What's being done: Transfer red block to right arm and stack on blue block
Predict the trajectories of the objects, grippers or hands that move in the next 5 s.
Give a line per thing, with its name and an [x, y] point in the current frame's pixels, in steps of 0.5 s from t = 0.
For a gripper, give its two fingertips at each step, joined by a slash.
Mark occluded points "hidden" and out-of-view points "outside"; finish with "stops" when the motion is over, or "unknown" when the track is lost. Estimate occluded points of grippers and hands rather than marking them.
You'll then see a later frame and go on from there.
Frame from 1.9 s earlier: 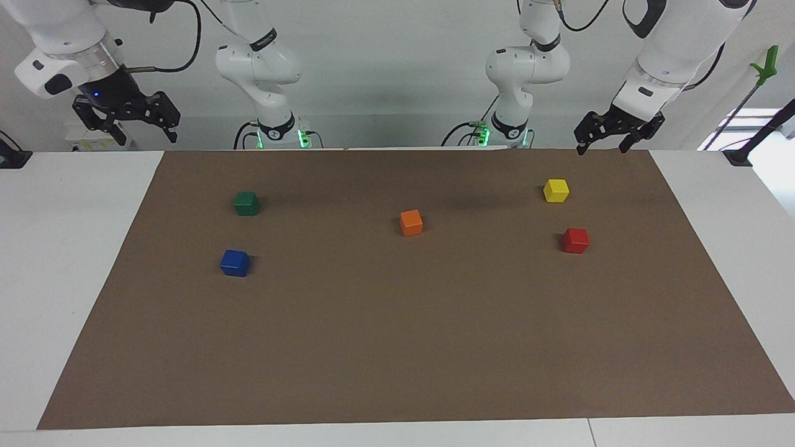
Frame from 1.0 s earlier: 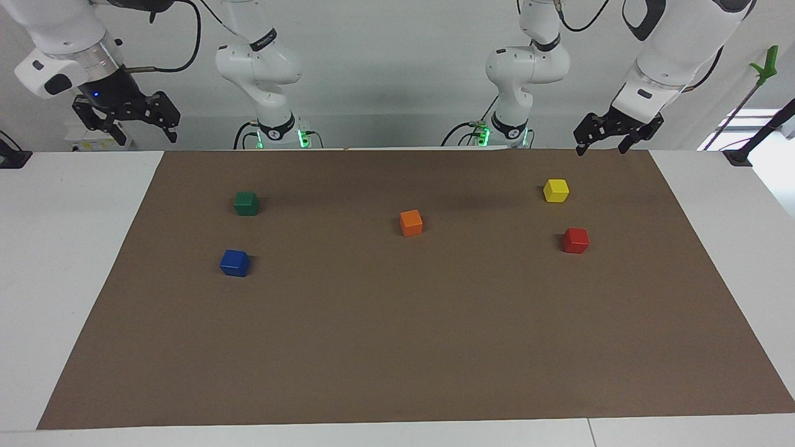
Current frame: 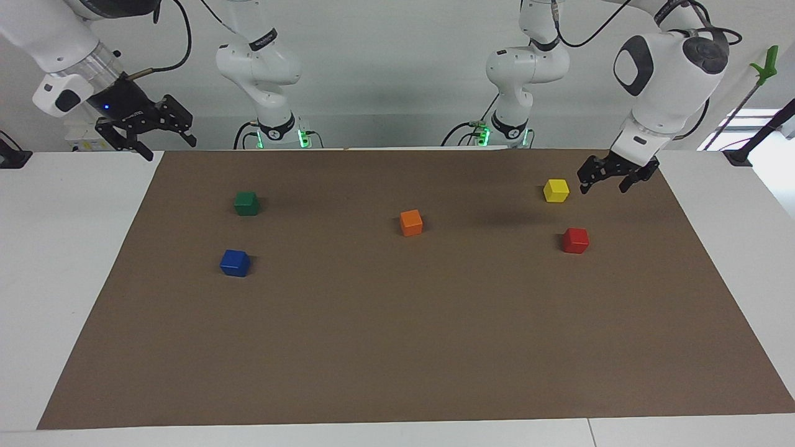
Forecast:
red block: [575, 241] [575, 241] [575, 241] [575, 241] [575, 241] [578, 240] [593, 223] [571, 201] [535, 180] [500, 160] [469, 146]
robot's left gripper: [585, 191]/[622, 189] [568, 214]/[602, 213] [562, 230]/[594, 230] [566, 235]/[598, 235] [562, 236]/[594, 239] [569, 238]/[588, 238] [588, 222]/[603, 214] [563, 203]/[570, 189] [530, 189]/[530, 171] [495, 168]/[495, 148] [464, 154]/[465, 134]
robot's right gripper: [153, 157]/[193, 144] [192, 166]/[216, 143] [224, 170]/[231, 140] [251, 162]/[244, 129] [282, 152]/[268, 117] [314, 144]/[293, 112] [341, 157]/[322, 129] [379, 156]/[359, 126] [396, 159]/[376, 129] [409, 171]/[390, 142] [436, 169]/[415, 140]

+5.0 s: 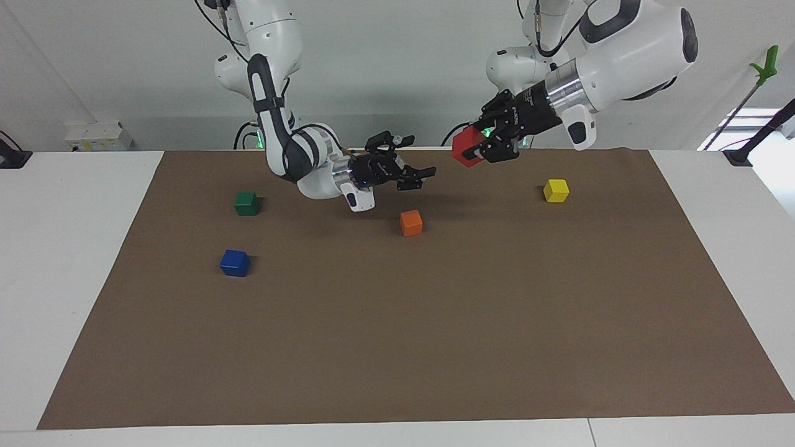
red block: [470, 147] [463, 145] [461, 145] [456, 145] [456, 144] [455, 144] [455, 144] [451, 145] [444, 150] [420, 172] [389, 177]
robot's right gripper: [434, 169]/[414, 140] [446, 162]/[425, 132] [455, 158]/[433, 126] [459, 162]/[438, 128] [471, 153]/[449, 117] [472, 152]/[457, 128] [472, 151]/[458, 128] [472, 148]/[459, 127] [469, 149]/[456, 128] [446, 173]/[434, 151] [412, 196]/[404, 175]

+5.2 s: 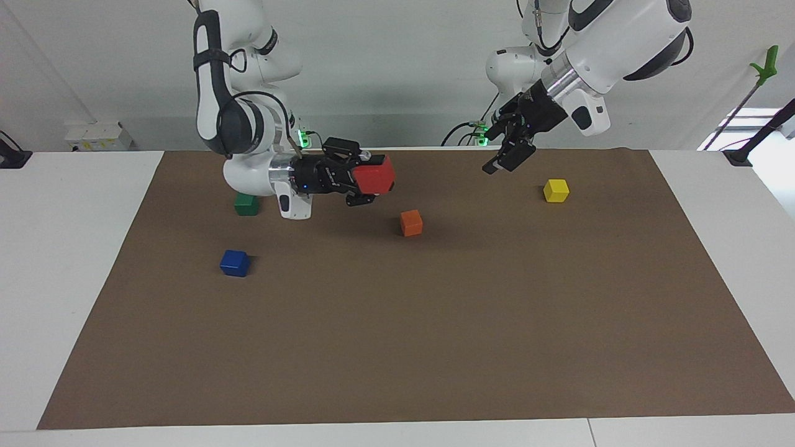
red block: [373, 175] [341, 150] [312, 130] [278, 131] [243, 136] [214, 145] [212, 178] [221, 222] [223, 246] [225, 253] [220, 253]
robot's left gripper: [488, 170]/[489, 139] [536, 180]/[548, 154] [565, 179]/[593, 162] [584, 170]/[622, 164] [588, 170]/[628, 165] [588, 169]/[628, 164] [593, 171]/[632, 164] [589, 170]/[629, 165] stops
robot's right gripper: [392, 183]/[385, 160] [358, 161]/[356, 138] [326, 139]/[332, 118] [297, 139]/[311, 123] [242, 146]/[265, 138] [201, 150]/[226, 149] [205, 180]/[229, 181] [215, 226]/[237, 227] [215, 249]/[236, 251] [219, 257]/[239, 259] [212, 257]/[233, 259]

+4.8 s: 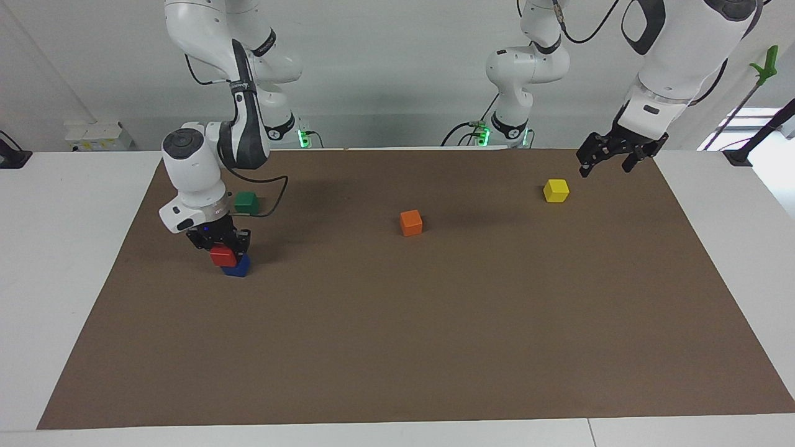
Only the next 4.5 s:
robot's right gripper: [217, 257]/[238, 259] [212, 257]/[232, 259] [217, 257]/[237, 259] [213, 256]/[241, 258] [209, 255]/[243, 257] [188, 246]/[227, 246] [155, 201]/[200, 199] [150, 165]/[195, 164] [143, 165]/[188, 165] [137, 166]/[183, 167]

